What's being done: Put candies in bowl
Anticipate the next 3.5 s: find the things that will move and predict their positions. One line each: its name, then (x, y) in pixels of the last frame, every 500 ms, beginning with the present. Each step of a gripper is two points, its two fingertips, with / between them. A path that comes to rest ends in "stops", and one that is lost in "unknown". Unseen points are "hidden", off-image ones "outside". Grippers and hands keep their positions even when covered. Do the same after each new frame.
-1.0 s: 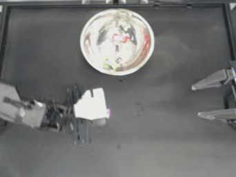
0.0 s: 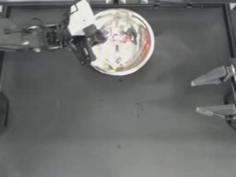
purple wrapped candy: (106, 35) (107, 44) (109, 53) (110, 56) stops
robot's left gripper: (106, 38)/(108, 43) (114, 30)/(116, 35) (111, 21)/(120, 42) (110, 19)/(119, 42) (93, 30)/(101, 58) (68, 51)/(71, 82) (56, 66)/(55, 99) (51, 75)/(48, 108)
robot's right gripper: (196, 110)/(191, 78) (196, 109)/(190, 78) (195, 109)/(190, 78) (195, 109)/(190, 78) (195, 106)/(191, 74) (195, 102)/(192, 70) (195, 99)/(192, 67) (194, 98)/(192, 66)

